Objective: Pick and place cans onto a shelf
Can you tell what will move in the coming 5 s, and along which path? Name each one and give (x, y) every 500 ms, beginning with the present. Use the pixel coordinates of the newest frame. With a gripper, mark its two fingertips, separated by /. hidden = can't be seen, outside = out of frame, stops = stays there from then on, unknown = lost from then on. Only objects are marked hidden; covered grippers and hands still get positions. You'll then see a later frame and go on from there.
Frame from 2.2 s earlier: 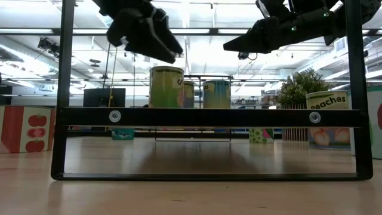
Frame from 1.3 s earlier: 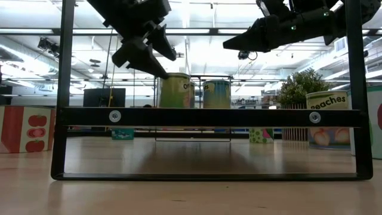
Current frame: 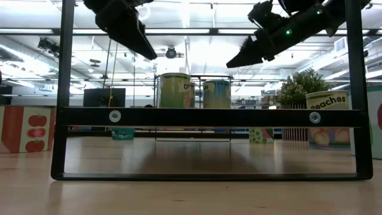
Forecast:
blue and yellow can: (217, 99) (217, 99) (217, 99) (207, 99) stops
peaches can: (329, 120) (329, 120) (329, 120) (329, 120) (329, 120) (329, 120) (329, 120) (329, 120) (330, 120) (317, 114) (282, 99)
robot's left gripper: (155, 58)/(153, 58) (147, 83)/(145, 85) (151, 82)/(150, 83) (150, 83)/(150, 84) (145, 90)/(145, 88) (123, 98)/(117, 91) (113, 102)/(105, 94) stops
robot's right gripper: (227, 66)/(232, 66) (238, 81)/(237, 84) (236, 95)/(233, 98) (222, 100)/(222, 101) (226, 97)/(227, 98) (244, 96)/(241, 93) (276, 81)/(265, 80) (307, 93)/(292, 93) (314, 101)/(302, 102) (326, 114)/(316, 115) (293, 94)/(285, 97)

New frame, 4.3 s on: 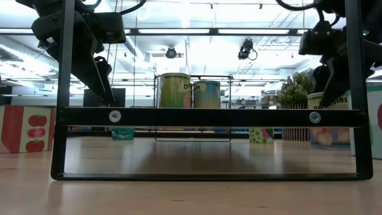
peaches can: (331, 120) (296, 105) (262, 90) (234, 80) (231, 86) (230, 90) (230, 90) (223, 93) (219, 95) stops
robot's left gripper: (113, 102)/(104, 93) (113, 102)/(105, 93) (115, 100)/(108, 91) (116, 100)/(108, 91) (117, 100)/(109, 90) (118, 99)/(110, 89) (118, 99)/(111, 89) (120, 98)/(113, 87) stops
robot's right gripper: (321, 105)/(311, 108) (317, 112)/(306, 113) (260, 67)/(253, 74) (227, 73)/(219, 77) (220, 82)/(211, 84) (220, 62)/(209, 66) (246, 60)/(234, 61) (238, 85)/(241, 74) (246, 89)/(244, 83) (239, 93)/(235, 89) (242, 97)/(236, 94)

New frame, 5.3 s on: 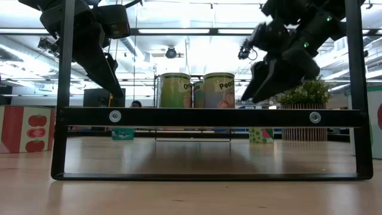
peaches can: (219, 95) (214, 95) (214, 95) (214, 95) (213, 95) (212, 95) stops
robot's left gripper: (122, 96)/(115, 84) (124, 95)/(117, 84) (134, 91)/(134, 80) (134, 92)/(135, 81) (134, 93)/(135, 81) (137, 91)/(139, 82) (152, 93)/(155, 88) (161, 91)/(166, 90) (160, 92)/(164, 92) (147, 93)/(146, 88) (76, 86)/(64, 69)
robot's right gripper: (252, 101)/(242, 100) (240, 92)/(232, 91) (247, 105)/(241, 101) (249, 92)/(245, 89) (227, 83)/(229, 79) (231, 86)/(232, 82) (233, 91)/(231, 90) (234, 92)/(232, 91) (237, 92)/(235, 91) (245, 95)/(244, 93) (247, 92)/(245, 89)

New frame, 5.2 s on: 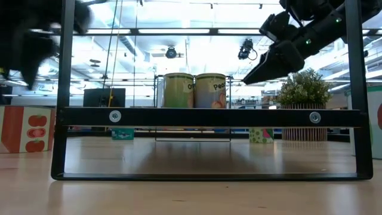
red and white tomato can: (26, 129) (26, 129) (26, 129) (26, 129) (35, 125) (73, 104) (141, 70) (155, 83) (160, 93) (163, 97) (165, 99)
robot's left gripper: (25, 91)/(2, 81) outside (6, 130)/outside (23, 131)/(20, 133) (24, 132)/(25, 133) (80, 104)/(76, 101) (141, 79)/(143, 67) (157, 92)/(157, 82) (162, 97)/(160, 91) (168, 103)/(164, 101) (165, 102)/(157, 104)
robot's right gripper: (245, 82)/(244, 81) (240, 71)/(239, 71) (241, 70)/(239, 71) (240, 68)/(238, 70) (240, 68)/(238, 70) (241, 68)/(239, 71) (242, 69)/(239, 73) (238, 62)/(237, 68) (238, 58)/(237, 68) (240, 58)/(240, 66) (240, 58)/(239, 66)

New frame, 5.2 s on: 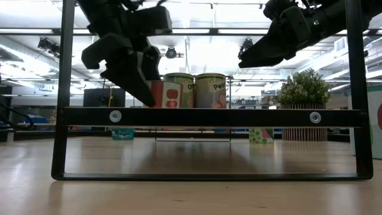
red and white tomato can: (165, 99) (167, 99) (168, 99) (171, 101) (174, 101) stops
robot's left gripper: (163, 96)/(154, 104) (163, 85)/(154, 98) (169, 75)/(162, 88) (166, 71)/(157, 90) (166, 74)/(162, 90) (162, 70)/(156, 90) (133, 69)/(127, 80) (130, 69)/(124, 76) (134, 84)/(128, 85) (124, 65)/(120, 61) (110, 69)/(105, 63)
robot's right gripper: (240, 58)/(239, 66) (240, 58)/(239, 66) (240, 58)/(240, 66) (240, 58)/(239, 66) (240, 58)/(239, 66) (241, 59)/(240, 66) (244, 65)/(244, 71) (246, 86)/(251, 86) (248, 101)/(255, 100) (242, 110)/(249, 108) (252, 123)/(258, 122)

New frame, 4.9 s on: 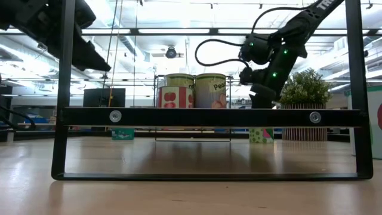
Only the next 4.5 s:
green dotted watermelon can: (261, 131) (261, 131) (261, 131) hidden hidden (242, 84) (234, 90) (225, 97) (218, 100) (213, 101)
robot's left gripper: (110, 68)/(105, 62) (108, 69)/(103, 61) (109, 70)/(104, 61) (109, 70)/(104, 61) (110, 71)/(108, 62) (113, 86)/(112, 78) (113, 87)/(111, 77) (112, 87)/(111, 77) (116, 80)/(111, 71) (123, 87)/(116, 79)
robot's right gripper: (250, 123)/(256, 122) (256, 136)/(261, 133) (258, 137)/(262, 135) (258, 120)/(262, 118) (258, 98)/(255, 103) (236, 88)/(233, 97) (220, 107)/(220, 110) (232, 90)/(232, 92) (235, 89)/(239, 89) (231, 91)/(238, 88)

